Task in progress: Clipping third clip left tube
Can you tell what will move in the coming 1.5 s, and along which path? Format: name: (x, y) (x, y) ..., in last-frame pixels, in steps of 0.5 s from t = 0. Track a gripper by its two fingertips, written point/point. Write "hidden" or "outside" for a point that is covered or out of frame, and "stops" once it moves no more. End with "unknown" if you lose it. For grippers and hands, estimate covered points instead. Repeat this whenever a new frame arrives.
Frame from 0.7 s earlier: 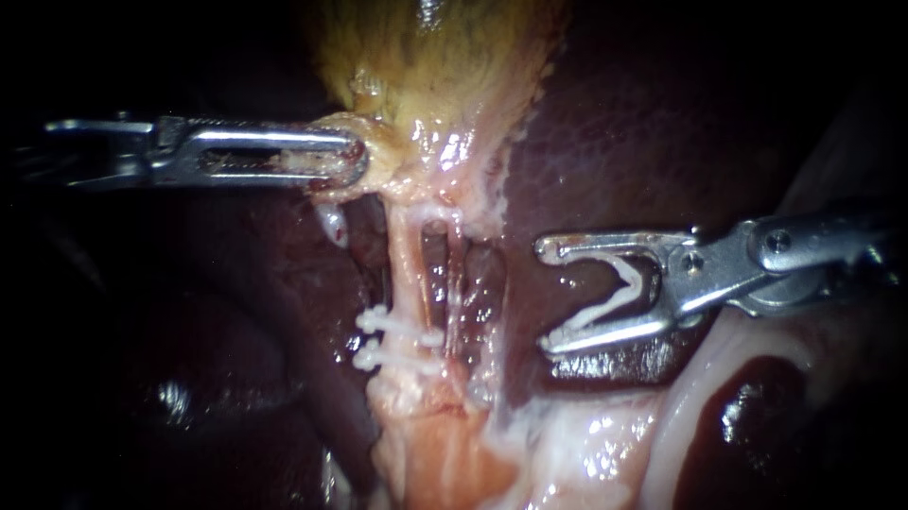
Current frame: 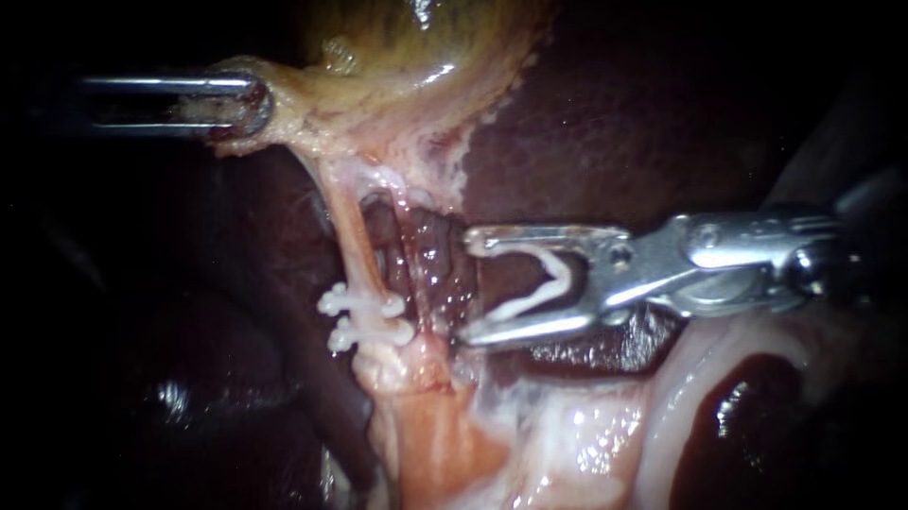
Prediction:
white surgical clip: (524, 282) (425, 268) (340, 251) (338, 224)
right gripper: (467, 238)/(455, 337) (374, 228)/(361, 317) (295, 218)/(281, 297) (289, 190)/(268, 269)

